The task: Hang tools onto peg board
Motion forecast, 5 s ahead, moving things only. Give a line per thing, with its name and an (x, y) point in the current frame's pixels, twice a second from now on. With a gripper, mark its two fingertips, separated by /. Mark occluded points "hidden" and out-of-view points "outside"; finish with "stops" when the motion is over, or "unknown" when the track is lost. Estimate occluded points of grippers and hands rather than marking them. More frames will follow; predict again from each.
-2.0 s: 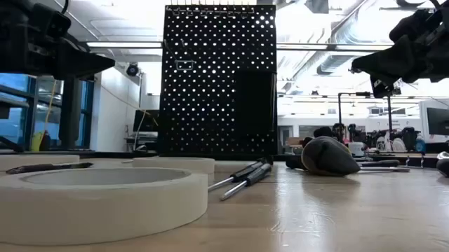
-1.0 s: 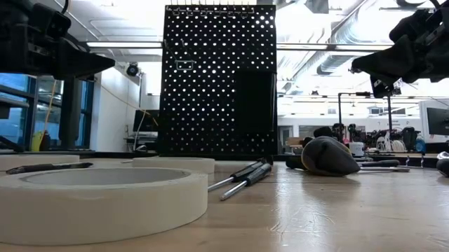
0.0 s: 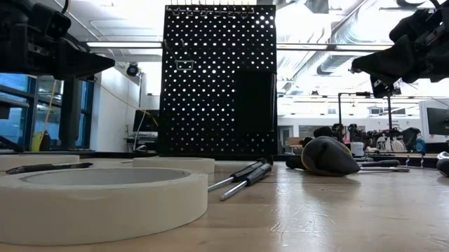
left gripper: (114, 62)/(112, 64) (114, 62)/(112, 64) (114, 62)/(112, 64) (114, 62)/(112, 64) (114, 62)/(112, 64) (116, 58)/(114, 61) outside outside outside (48, 80)/(62, 83) (40, 122)/(51, 124)
right gripper: (352, 63)/(354, 67) (352, 63)/(354, 67) (352, 63)/(354, 67) (358, 30)/(364, 35) outside outside outside outside (321, 19)/(322, 24) (308, 41)/(313, 54) (304, 49)/(312, 63)

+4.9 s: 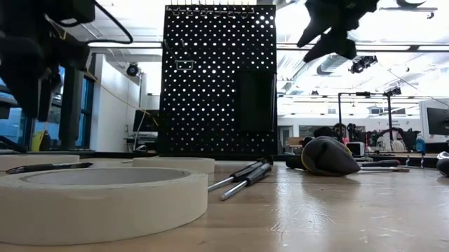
black-handled ratchet wrench: (446, 165) (446, 165) (446, 165) (446, 165) (441, 163) (415, 154) (386, 115) (400, 152) (400, 160) (401, 167) (403, 171)
silver combination wrench: (382, 169) (382, 169) (382, 169) (382, 169) (382, 169) (382, 169) (385, 170) (396, 170) (400, 170) (403, 170) (407, 170)
gray and yellow work gloves: (326, 156) (326, 156) (326, 156) (326, 156) (326, 156) (326, 156) (324, 156) (319, 155) (318, 156) (318, 156) (314, 156)
metal wire hook: (414, 163) (414, 163) (414, 163) (414, 163) (409, 163) (382, 162) (375, 162) stops
left gripper: (32, 119)/(44, 122) (65, 133)/(72, 132) (65, 143)/(72, 140) (62, 143)/(69, 140) (50, 131)/(57, 130) (36, 113)/(43, 110) (56, 59)/(67, 59) outside outside outside outside
right gripper: (298, 46)/(304, 61) (336, 65)/(349, 75) (391, 100)/(416, 101) (421, 124)/(448, 121) (427, 157)/(446, 155) (406, 154)/(429, 153) (381, 111)/(393, 105) outside outside outside (373, 177)/(398, 176)

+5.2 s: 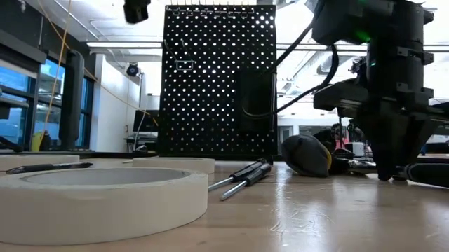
black-handled ratchet wrench: (405, 171) (407, 76) hidden hidden (267, 1) (245, 1) (233, 8) (238, 20) (244, 11) (250, 17) (267, 36)
right gripper: (384, 179)/(400, 178) (411, 78)/(424, 76) outside outside outside outside outside outside outside outside (265, 7)/(271, 11)

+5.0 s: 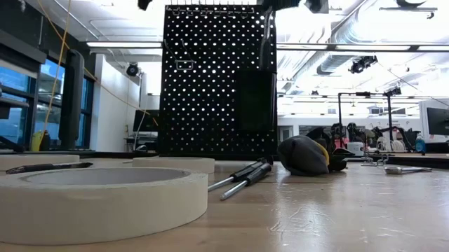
black-handled ratchet wrench: (267, 36) (269, 71) (269, 73) (269, 89) (268, 93) stops
left gripper: outside (182, 1)/(177, 17) (180, 5)/(176, 17) (172, 10)/(167, 23) (169, 12)/(164, 24) (152, 2)/(149, 16) (142, 9)/(140, 25) (113, 42)/(108, 56) (81, 85)/(83, 91) (64, 110)/(71, 110) (66, 106)/(73, 105)
right gripper: (265, 7)/(271, 11) (264, 36)/(271, 41) (265, 39)/(274, 42) (267, 48)/(276, 58) (263, 49)/(274, 63) (271, 53)/(282, 69) (293, 56)/(306, 69) (299, 59)/(312, 70) (306, 63)/(319, 73) (323, 70)/(336, 78) (355, 87)/(369, 91)

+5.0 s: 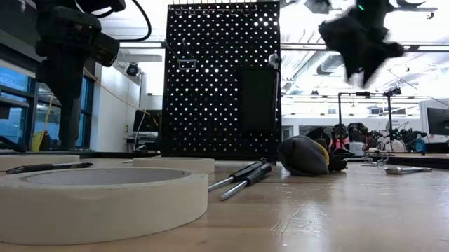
silver combination wrench: (408, 170) (408, 170) (408, 170) (408, 170) (397, 171) (378, 173) (368, 175) (366, 177) (367, 180) (375, 181) (376, 182)
left gripper: (65, 106)/(73, 104) (80, 107)/(80, 104) (106, 94)/(99, 100) (139, 69)/(131, 86) (169, 54)/(162, 73) (195, 47)/(187, 68) (280, 69)/(268, 100) (376, 115)/(352, 144) (346, 150)/(340, 154) (331, 145)/(326, 150) (335, 158)/(330, 163)
right gripper: (349, 81)/(363, 86) (404, 136)/(414, 136) (412, 157)/(420, 157) (413, 165)/(420, 165) (404, 169)/(411, 169) (385, 170)/(392, 170) (378, 172)/(386, 172) (381, 174)/(390, 174) (386, 172)/(396, 174) (397, 157)/(407, 159) (416, 133)/(425, 135)

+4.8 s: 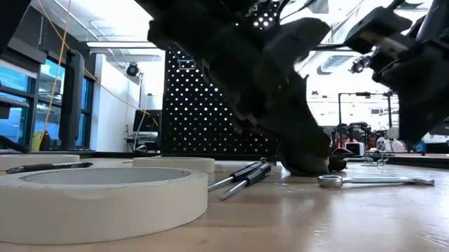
silver combination wrench: (375, 181) (380, 182) (412, 184) (425, 185) (425, 185) (422, 176) (421, 178) (420, 181) stops
left gripper: (330, 150)/(326, 155) (344, 174)/(340, 177) (384, 176)/(378, 181) (396, 176)/(390, 181) (392, 175)/(387, 180) (323, 70)/(318, 75) (342, 98)/(337, 103) (361, 126)/(356, 130) (380, 154)/(375, 158) (374, 164)/(370, 169) (378, 159)/(373, 163)
right gripper: (403, 143)/(412, 144) (441, 115)/(448, 116) outside (448, 180)/(448, 180) (448, 185)/(448, 186) (445, 176)/(448, 178) outside outside outside outside outside

